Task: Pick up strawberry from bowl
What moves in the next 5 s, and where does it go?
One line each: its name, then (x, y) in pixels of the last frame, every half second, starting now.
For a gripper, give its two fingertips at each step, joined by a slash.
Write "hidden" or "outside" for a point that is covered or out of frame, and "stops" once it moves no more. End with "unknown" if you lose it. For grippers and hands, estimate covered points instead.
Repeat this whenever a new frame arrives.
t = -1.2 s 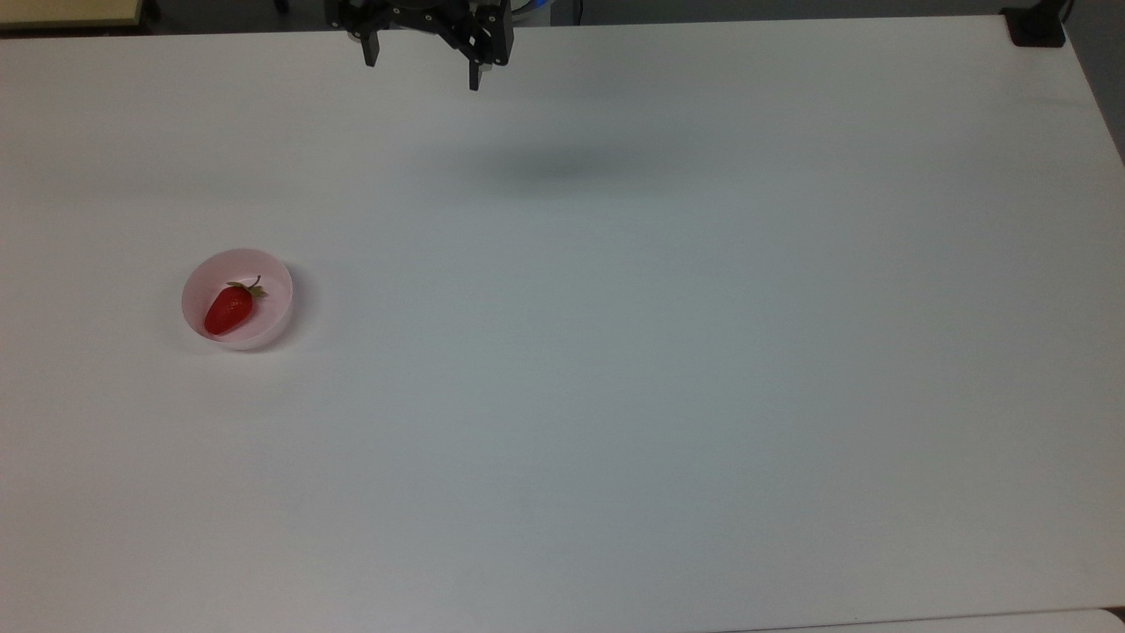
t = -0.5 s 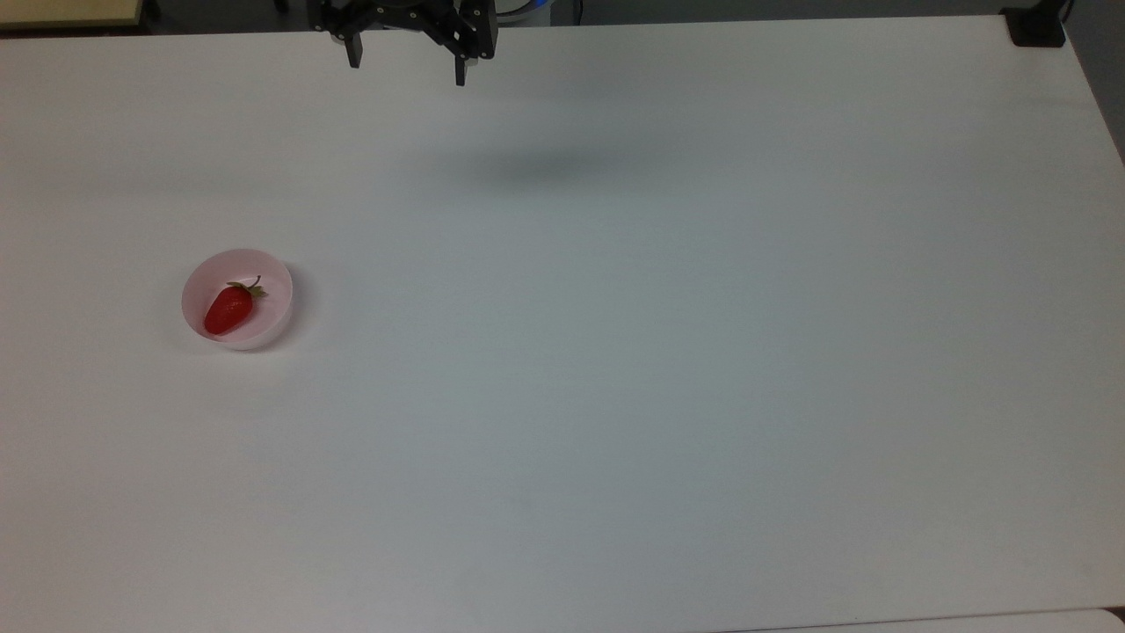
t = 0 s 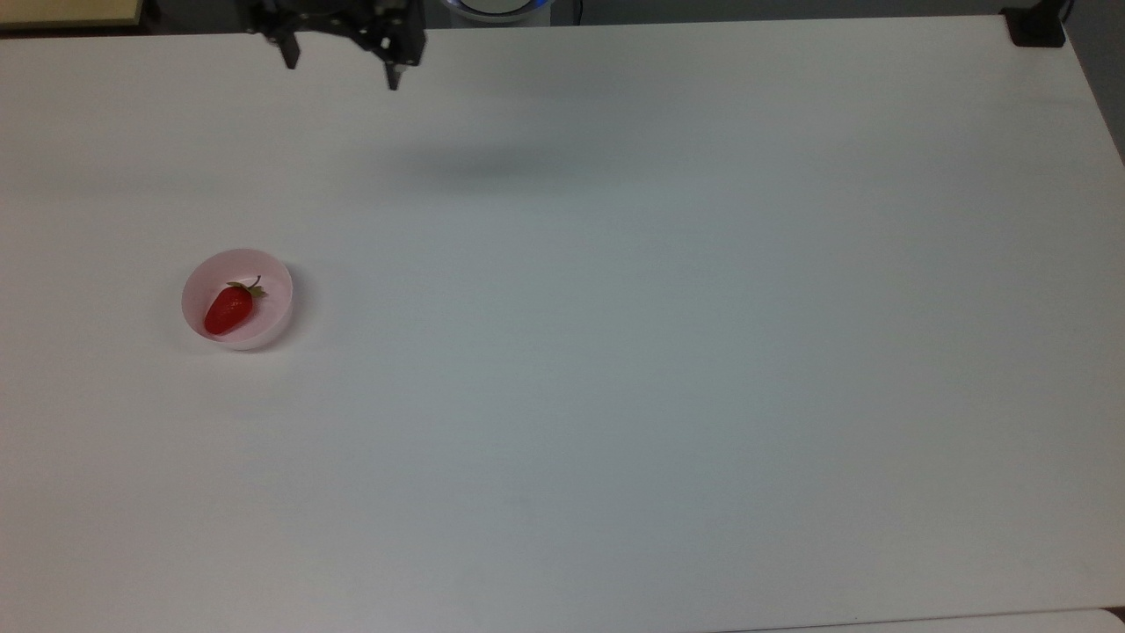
gripper: (295, 65)/(387, 83) (215, 143)/(290, 171) (207, 242)/(258, 278) (207, 269)/(251, 307) (219, 283)/(261, 322) (220, 297)/(260, 334) (228, 304)/(263, 336) (224, 311)/(251, 335) (222, 300)/(253, 325) (228, 306)/(264, 335) (228, 311)/(266, 340)

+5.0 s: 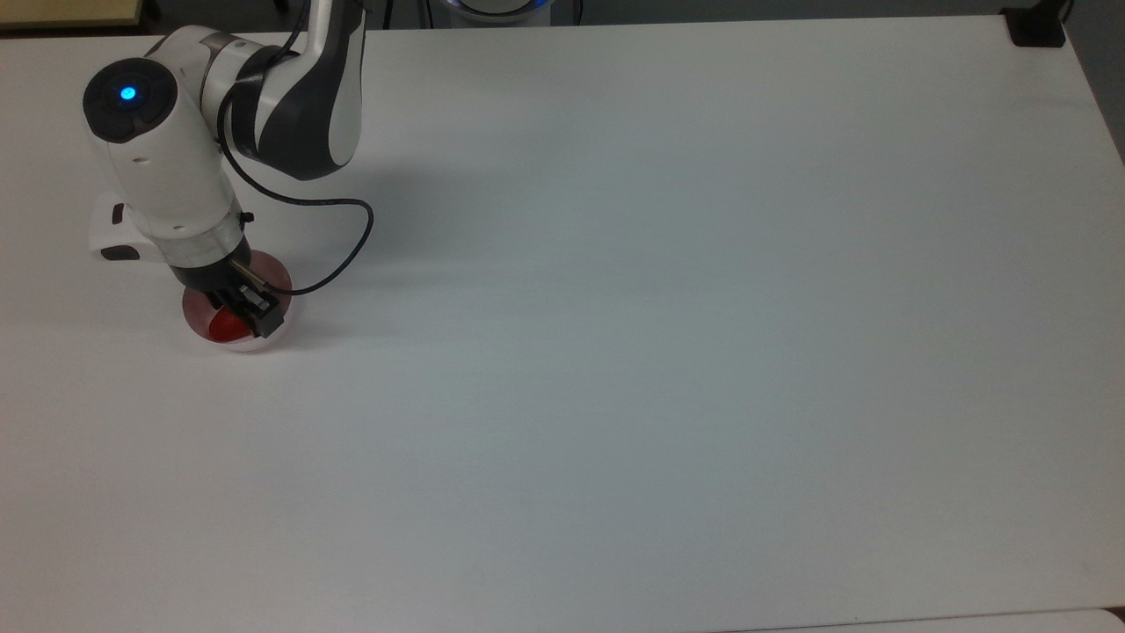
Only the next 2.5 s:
red strawberry: (237, 316) (236, 318) (225, 311) (195, 271) (119, 234) (119, 241)
gripper: (228, 311)/(266, 340) (233, 317)/(259, 337) (224, 312)/(250, 331) (189, 268)/(219, 285) (110, 233)/(143, 244) (78, 239)/(137, 257)

